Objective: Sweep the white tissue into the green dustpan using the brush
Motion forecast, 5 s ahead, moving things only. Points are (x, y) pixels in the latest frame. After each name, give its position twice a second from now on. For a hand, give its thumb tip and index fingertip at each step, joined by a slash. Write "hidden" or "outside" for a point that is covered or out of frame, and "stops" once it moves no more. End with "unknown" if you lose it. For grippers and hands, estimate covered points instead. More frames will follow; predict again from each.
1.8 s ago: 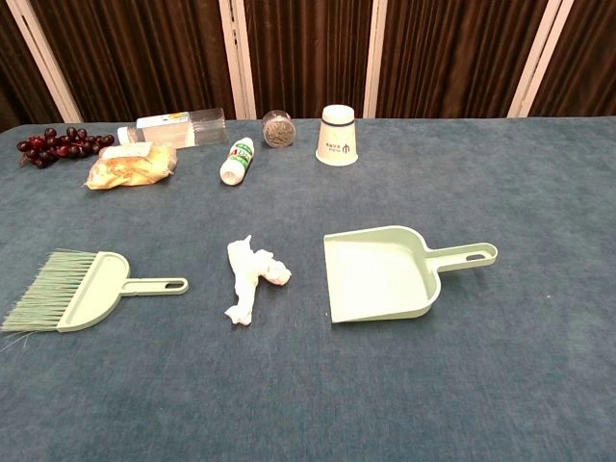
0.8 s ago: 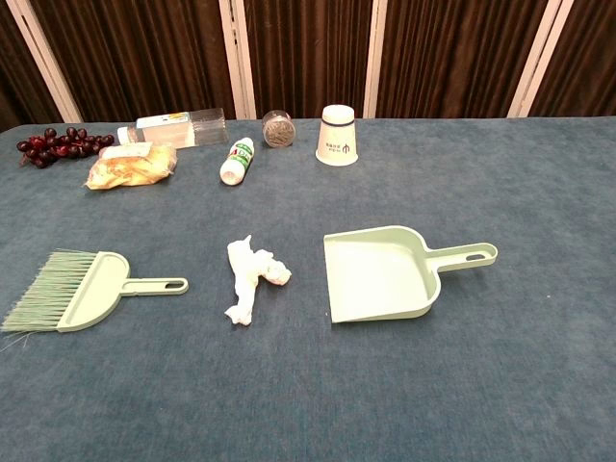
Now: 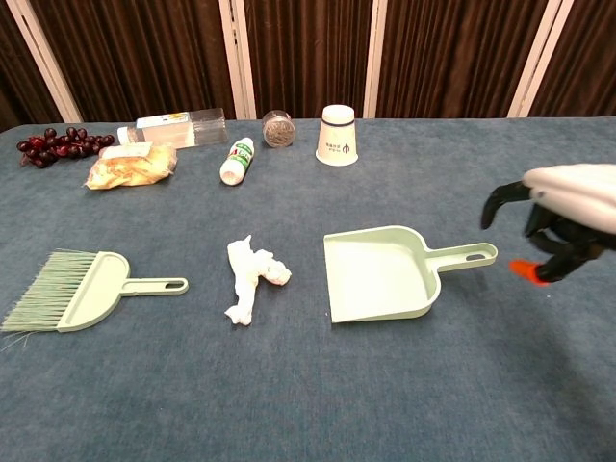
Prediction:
green dustpan: (390, 272) (390, 272) (391, 271) (391, 271) (390, 273) (384, 273) (376, 272) stops
left robot hand: outside outside outside outside outside (0, 202)/(25, 122) (53, 237)/(77, 175) (126, 284)/(148, 247) (129, 290)/(149, 256) (131, 298)/(146, 270) (138, 302)/(148, 280)
right robot hand: (511, 264)/(485, 226) (466, 257)/(448, 223) (478, 270)/(467, 245) (478, 270)/(468, 245) (477, 271)/(468, 247) (471, 269)/(463, 245) (464, 267)/(456, 243) (459, 267)/(451, 243) stops

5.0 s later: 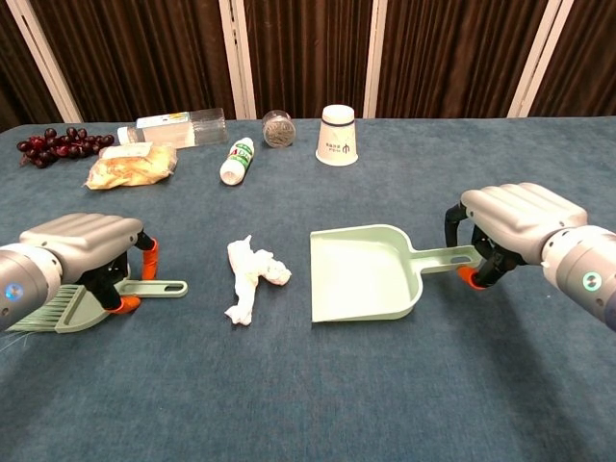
green hand brush: (80, 294) (90, 279) (121, 250) (147, 246) (156, 250) (154, 249) (155, 249) (163, 246) (191, 234) (196, 241) (227, 245)
left robot hand: (138, 302)/(148, 280) (143, 279)/(152, 258) (176, 247)/(184, 229) (199, 226)/(205, 218) (203, 218)/(206, 214) (198, 218)/(201, 215) (194, 220)/(198, 218) (198, 218)/(202, 215) (209, 173)/(215, 173) (213, 187)/(218, 186) (257, 188)/(261, 186)
right robot hand: (460, 269)/(451, 246) (458, 269)/(449, 245) (456, 261)/(447, 239) (455, 257)/(445, 234) (454, 254)/(444, 231) (454, 251)/(445, 228) (455, 250)/(445, 227) (455, 251)/(446, 228) (460, 251)/(449, 228) (460, 251)/(451, 228) (460, 256)/(451, 233)

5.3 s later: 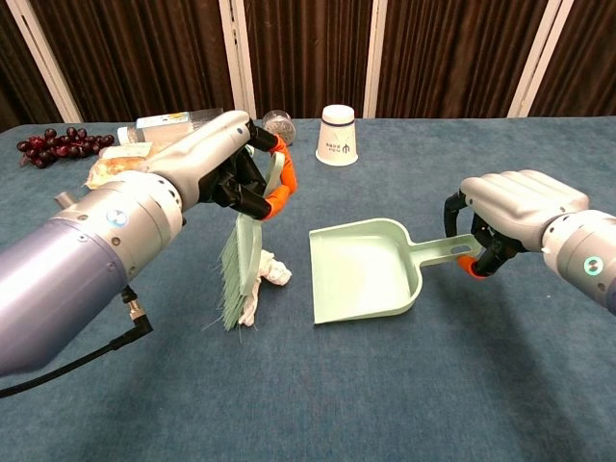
green hand brush: (247, 247) (297, 232) (325, 218) (322, 202) (299, 184) (233, 173) (198, 197) (143, 234) (139, 259) (162, 294) (162, 295)
crumpled white tissue: (256, 277) (322, 267) (366, 261) stops
left robot hand: (287, 190)/(291, 187) (328, 166)/(332, 162) (349, 145)/(354, 142) (344, 128)/(349, 125) (323, 112)/(328, 110) (262, 107)/(268, 106) (226, 140)/(232, 140) (168, 197)/(174, 196) (133, 236)/(162, 203) (119, 240)/(193, 138) (56, 234)/(97, 126)
right robot hand: (460, 259)/(451, 237) (463, 261)/(454, 238) (464, 260)/(454, 238) (466, 260)/(456, 238) (469, 264)/(454, 228) (474, 274)/(442, 201) (492, 269)/(459, 197) (500, 268)/(467, 193) (506, 264)/(471, 188) (511, 254)/(474, 175) (563, 240)/(521, 153)

